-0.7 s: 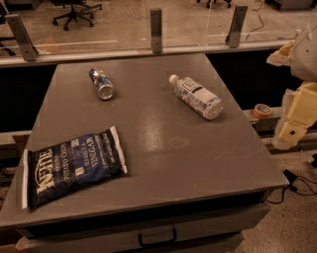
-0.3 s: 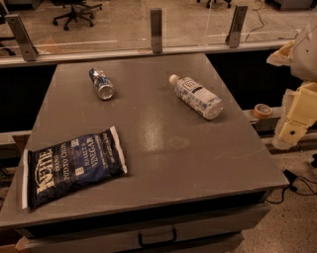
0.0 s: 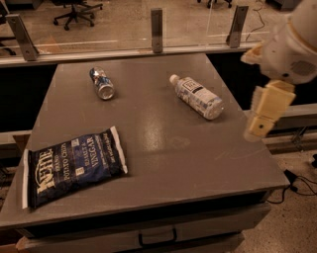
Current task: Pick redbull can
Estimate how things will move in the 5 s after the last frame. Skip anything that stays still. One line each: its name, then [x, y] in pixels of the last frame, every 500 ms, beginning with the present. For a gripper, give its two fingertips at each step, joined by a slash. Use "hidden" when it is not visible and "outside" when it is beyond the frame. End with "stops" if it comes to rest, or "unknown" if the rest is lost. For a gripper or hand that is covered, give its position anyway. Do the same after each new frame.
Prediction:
robot gripper: [251, 137]/[243, 59] [190, 119]/[187, 47] [173, 113]/[172, 43] [171, 111]/[173, 43] [145, 96]/[158, 40] [115, 84]/[137, 41] [93, 80]/[122, 45] [81, 82]/[113, 52] [80, 87]/[112, 63] [85, 89]/[111, 71] [94, 87]/[110, 74]

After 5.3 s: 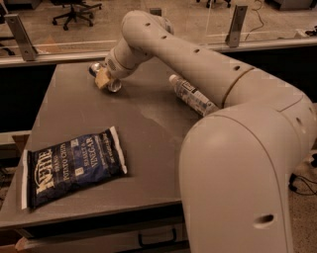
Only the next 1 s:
blue and silver Red Bull can: [105, 78] [110, 63] [119, 39]
robot gripper: [100, 86]/[110, 75] [106, 74]/[116, 62] [118, 53]/[129, 41]

